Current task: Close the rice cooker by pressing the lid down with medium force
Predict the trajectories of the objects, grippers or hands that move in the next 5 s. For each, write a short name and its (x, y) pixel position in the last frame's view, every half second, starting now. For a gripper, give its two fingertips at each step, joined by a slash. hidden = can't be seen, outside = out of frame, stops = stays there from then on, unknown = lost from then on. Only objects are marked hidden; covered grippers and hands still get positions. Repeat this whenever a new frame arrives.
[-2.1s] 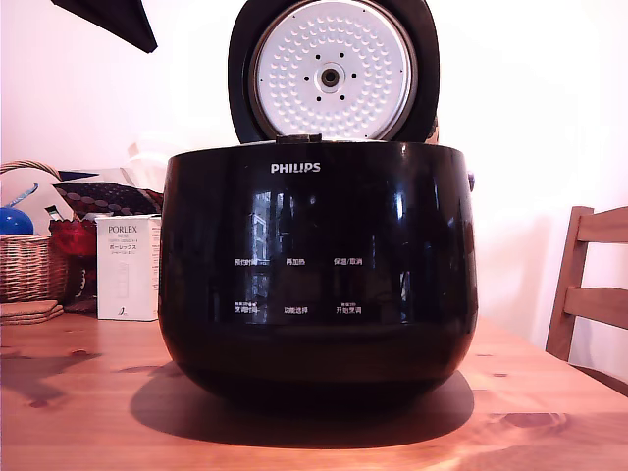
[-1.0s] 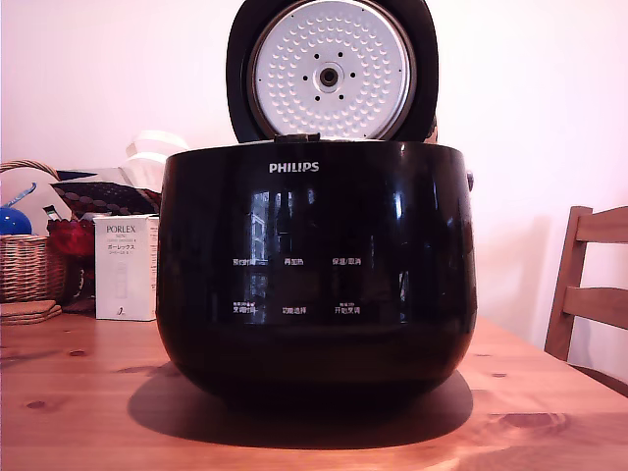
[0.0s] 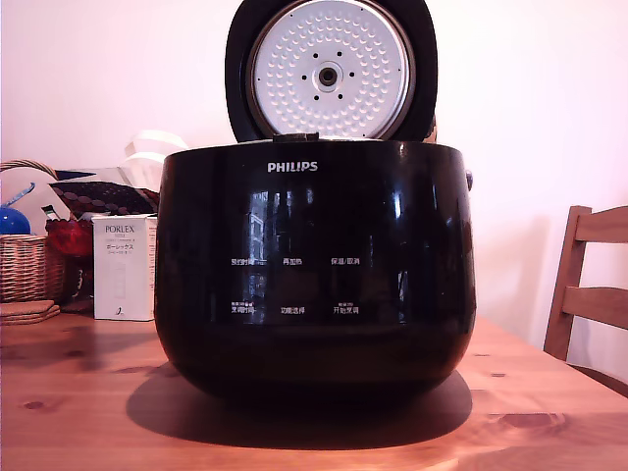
black rice cooker lid: (332, 72) (332, 72) (332, 72) (331, 70) (328, 67) (326, 67) (325, 67) (323, 67) (321, 68) (318, 70) (317, 71)

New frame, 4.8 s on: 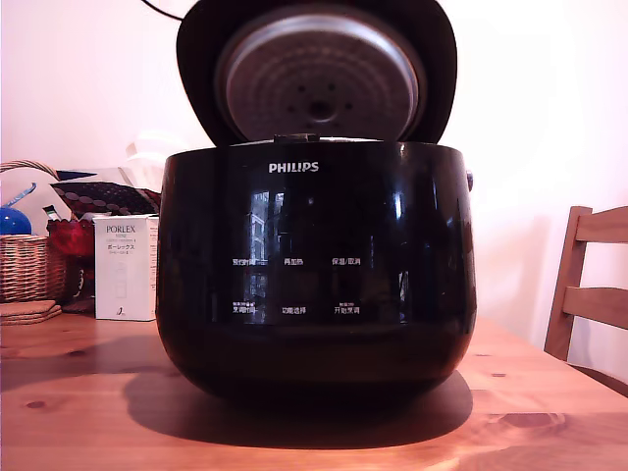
black rice cooker lid: (317, 71) (316, 72) (316, 96) (317, 105) (317, 109) (317, 109) (317, 110) (318, 113) stops
black robot gripper: (292, 47)/(302, 44) (292, 54)/(302, 51) (283, 90)/(292, 87) (284, 96)/(294, 93) (272, 94)/(281, 91) (255, 90)/(264, 87) (243, 87)/(252, 83) (252, 88)/(263, 84) (267, 94)/(278, 90) (271, 83)/(281, 79) (270, 37)/(277, 31)

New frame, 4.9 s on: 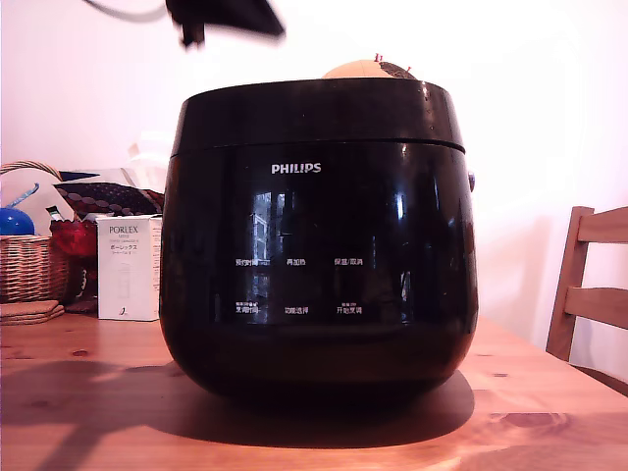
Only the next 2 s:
black robot gripper: (278, 38)/(285, 32) (237, 32)/(245, 25) (213, 27)/(221, 21) outside outside

